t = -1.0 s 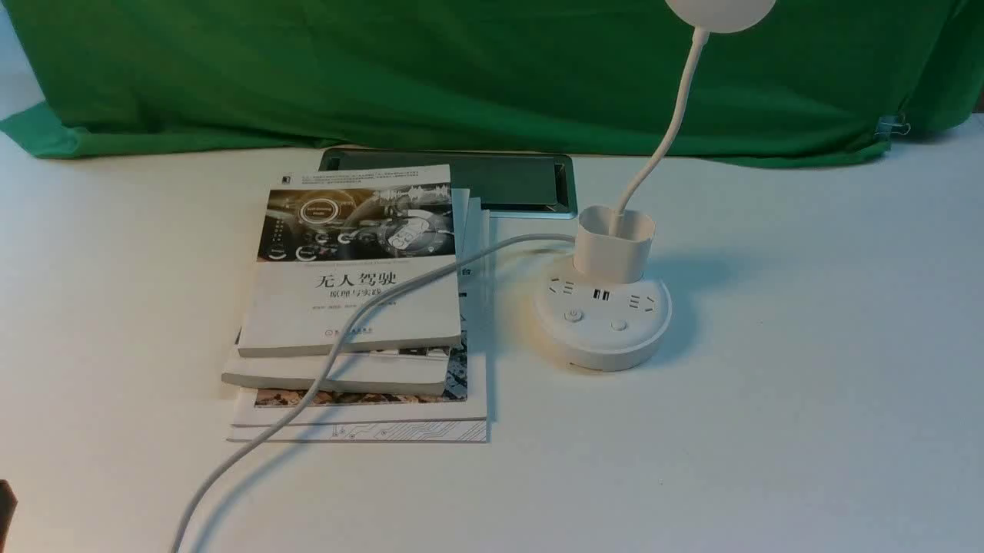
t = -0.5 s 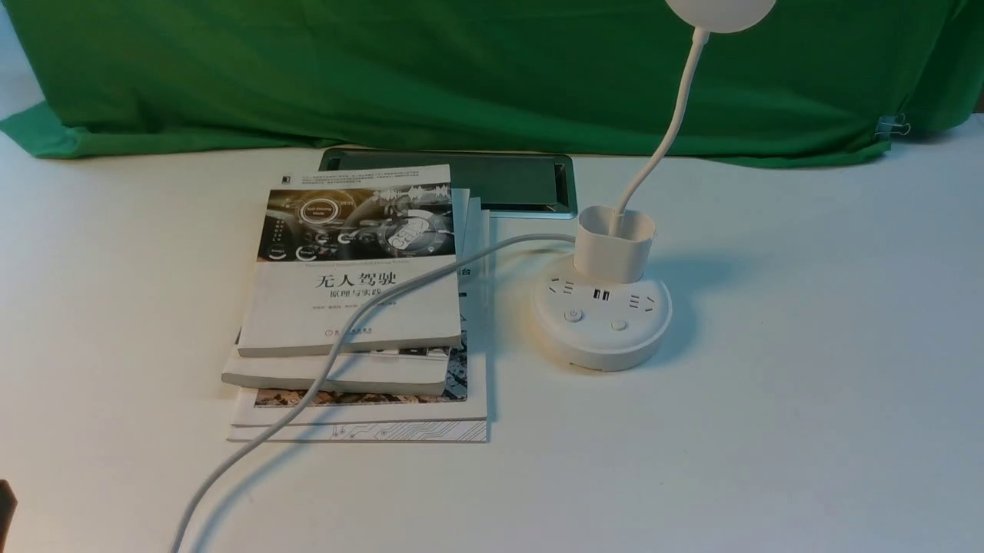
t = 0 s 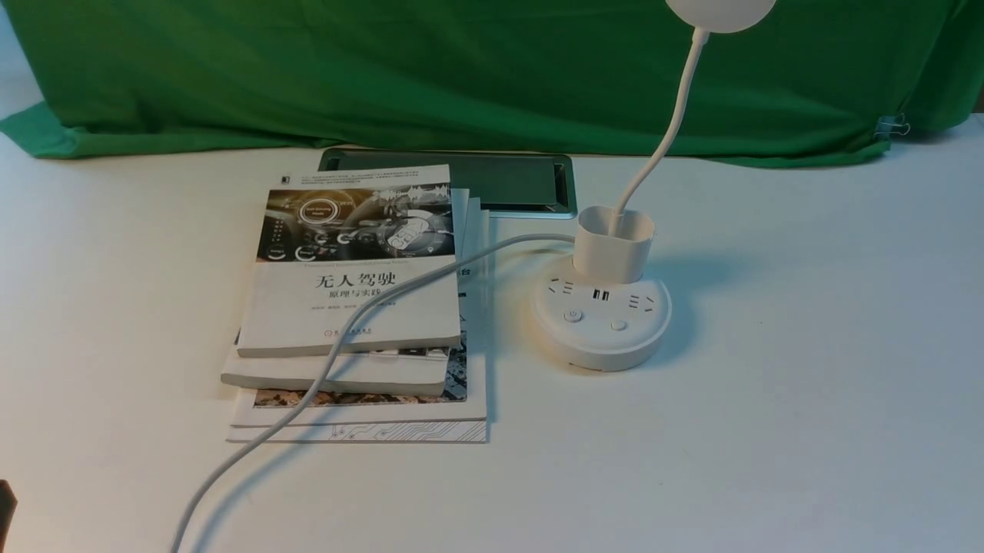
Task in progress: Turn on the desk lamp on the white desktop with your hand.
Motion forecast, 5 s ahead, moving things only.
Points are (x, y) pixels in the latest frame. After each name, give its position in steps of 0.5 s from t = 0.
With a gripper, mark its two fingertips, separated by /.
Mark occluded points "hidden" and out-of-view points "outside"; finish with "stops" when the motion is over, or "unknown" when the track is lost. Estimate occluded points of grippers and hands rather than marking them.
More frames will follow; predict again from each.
robot's right gripper: outside outside outside outside outside (687, 320)/(689, 317) (627, 315)/(629, 313) (622, 313)/(624, 311) (621, 319)/(623, 317) (644, 278)/(647, 276) (854, 271)/(859, 268)

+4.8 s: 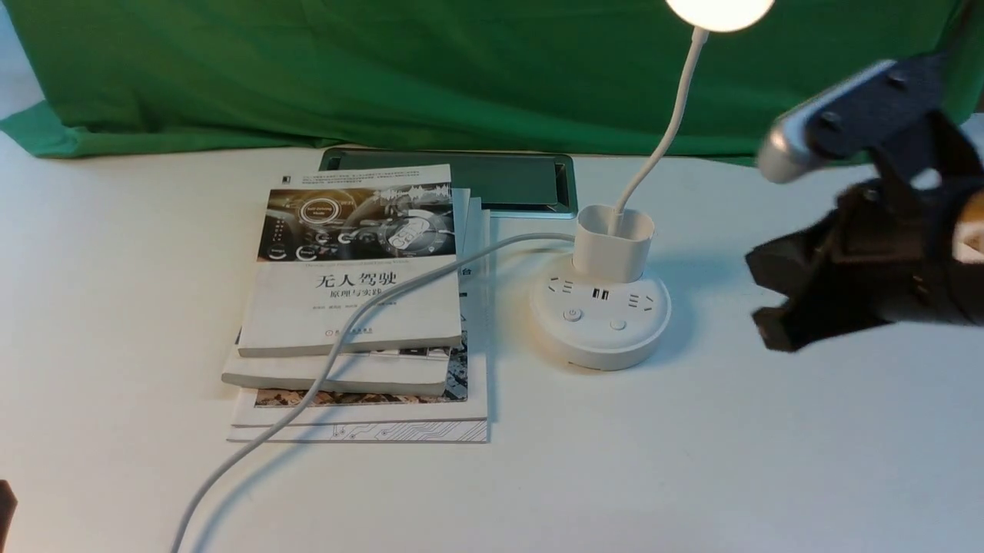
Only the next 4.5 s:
robot's right gripper: (760, 265)/(765, 262) (954, 288)/(964, 283) outside outside outside outside stops

